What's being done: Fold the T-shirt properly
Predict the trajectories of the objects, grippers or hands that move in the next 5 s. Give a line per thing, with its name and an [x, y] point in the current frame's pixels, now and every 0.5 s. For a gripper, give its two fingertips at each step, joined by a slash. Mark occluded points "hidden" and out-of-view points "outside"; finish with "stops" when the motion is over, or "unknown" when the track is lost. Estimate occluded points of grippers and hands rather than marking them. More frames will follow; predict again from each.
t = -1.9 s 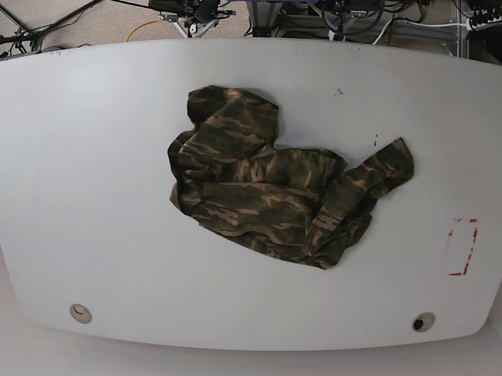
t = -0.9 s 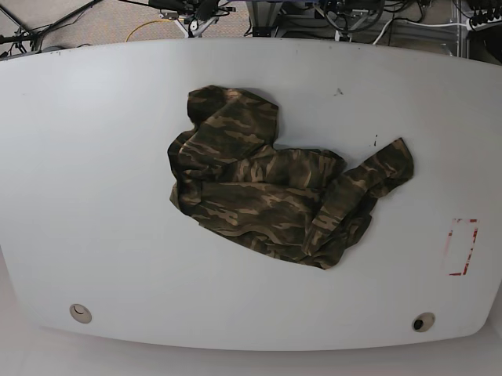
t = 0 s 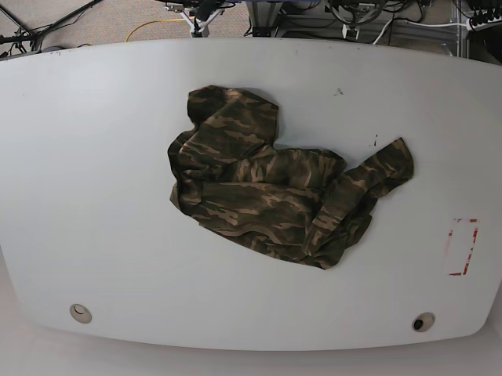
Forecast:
robot's left gripper: [350, 13]/[335, 11] [352, 12]/[336, 10] [366, 8]/[350, 5] outside outside [437, 24]/[416, 22] [451, 63]/[429, 63] [450, 113]/[412, 110] [448, 125]/[410, 122] [443, 125]/[405, 121] [443, 125]/[405, 121]
robot's right gripper: [220, 11]/[215, 11] [220, 10]/[214, 10] outside outside outside [184, 10]/[176, 12] [169, 65]/[162, 66] [173, 113]/[155, 116] [179, 160]/[150, 164] [187, 175]/[160, 180] [187, 191]/[167, 194]

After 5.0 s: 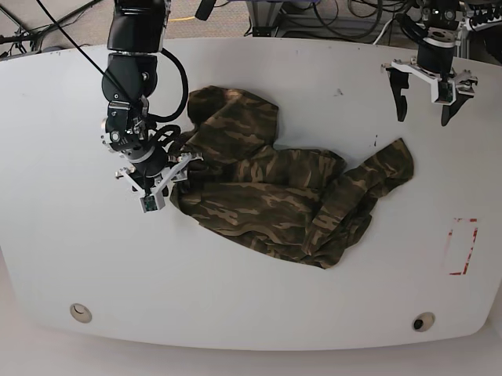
camouflage T-shirt: [278, 183] [275, 183] [274, 182] [273, 180] [272, 179] [267, 178] [249, 175] [250, 198] [271, 255] [277, 308] [291, 330]
robot's left gripper: [443, 125]/[405, 121] [441, 125]/[403, 121] [422, 136]/[376, 134] [426, 141]/[384, 144] [410, 154]/[371, 157] [385, 156]/[383, 157] [388, 166]/[386, 166] [418, 222]/[416, 221] [465, 317]/[463, 317] outside outside
robot's right gripper: [187, 191]/[167, 194] [180, 191]/[167, 192] [172, 189]/[171, 190] [171, 189]/[170, 189] [171, 185]/[170, 185] [167, 184]/[166, 185] [150, 188]/[150, 188] [146, 238]/[145, 238] [134, 310]/[133, 310] outside outside

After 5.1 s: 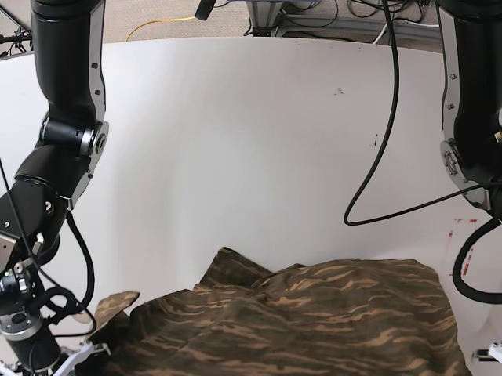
camouflage T-shirt: [294, 333] [269, 266] [257, 227] [257, 204] [259, 186] [262, 175] [263, 173] [260, 168] stops
robot's left gripper: outside [443, 292]/[441, 292] [405, 180]/[404, 179] [398, 108]/[396, 107] [397, 74]/[396, 73] [396, 56]/[395, 56] [397, 58]/[396, 57] [398, 60]/[396, 60] [398, 64]/[397, 64] [399, 68]/[397, 68] [399, 75]/[398, 75]
robot's right gripper: outside [93, 300]/[92, 300] [98, 219]/[97, 219] [86, 173]/[85, 173] [77, 145]/[77, 144] [88, 135]/[67, 134] [88, 131]/[57, 129] [107, 101]/[77, 104] [131, 100]/[100, 108] [138, 131]/[107, 142] [221, 132]/[195, 156]

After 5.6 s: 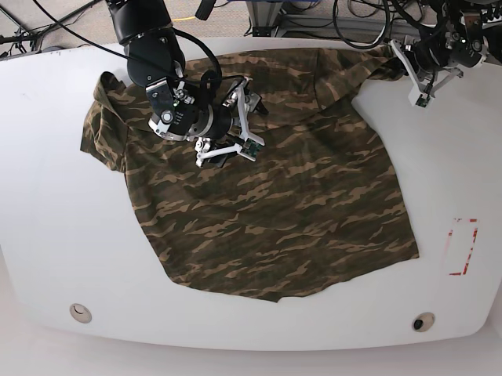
camouflage T-shirt: [259, 168] [259, 168] [259, 169] [259, 171] [258, 176] [257, 180] [254, 180] [253, 181] [247, 185] [238, 193] [230, 204]
robot's left gripper: [399, 75]/[398, 75] [399, 76]/[398, 75] [399, 79]/[398, 79] [400, 84]/[399, 84] [401, 112]/[400, 112] [430, 162]/[395, 151] [466, 208]/[432, 214] [438, 218]/[409, 229] [405, 232]/[377, 243] [385, 231]/[383, 231] [393, 254]/[391, 255]
robot's right gripper: [262, 118]/[243, 147] [259, 121]/[245, 142] [253, 131]/[252, 133] [252, 121]/[251, 122] [207, 129]/[206, 130] [190, 140]/[189, 141] [181, 145]/[180, 146] [177, 149]/[176, 150] [164, 150]/[163, 151] [145, 152]/[144, 153] [117, 192]/[115, 192]

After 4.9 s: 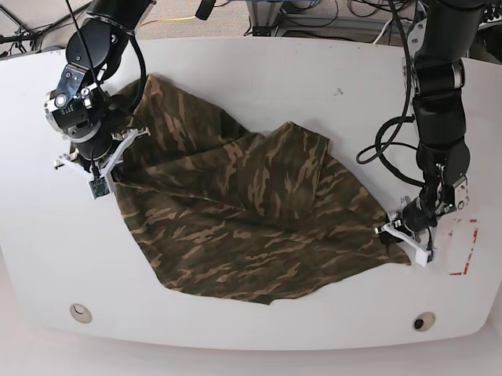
camouflage T-shirt: [230, 199] [228, 226] [250, 244] [333, 235] [363, 224] [373, 224] [373, 214] [373, 212] [373, 212] [348, 194] [323, 171]
robot's left gripper: [388, 244]/[387, 244] [414, 256]/[413, 257] [456, 284]/[455, 284] [493, 344]/[492, 345] [492, 284]/[491, 284] outside outside outside outside [499, 165]/[498, 165] [491, 152]/[489, 152]
robot's right gripper: [120, 180]/[119, 180] [97, 229]/[96, 229] [69, 295]/[68, 295] [25, 358]/[24, 358] [75, 308]/[74, 308] [199, 265]/[171, 276] [253, 235]/[223, 245] [282, 225]/[254, 230] [266, 222]/[264, 222] [210, 184]/[208, 185] [151, 147]/[149, 147]

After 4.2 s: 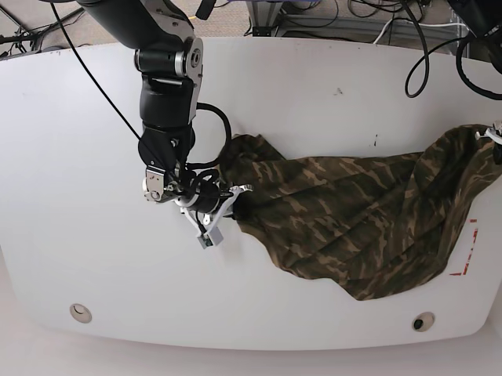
camouflage T-shirt: [364, 209] [339, 186] [315, 163] [304, 153] [303, 153] [303, 153] [302, 153] [301, 153] [301, 153] [280, 167] [246, 218]
robot's left gripper: outside/[500, 168] [497, 159]/[496, 160] [490, 154]/[489, 154] [491, 153]/[489, 153] [481, 153]/[480, 153] [479, 149]/[478, 149] [479, 149]/[478, 149] [479, 150]/[478, 150] [479, 150]/[478, 150] [479, 183]/[478, 183] [469, 260]/[468, 259]
robot's right gripper: [247, 212]/[245, 213] [188, 169]/[186, 169] [146, 141]/[131, 142] [150, 180]/[119, 180] [182, 205]/[155, 202] [215, 211]/[190, 210] [213, 201]/[196, 201] [209, 192]/[192, 192] [199, 189]/[197, 189] [165, 205]/[164, 205] [104, 271]/[103, 271]

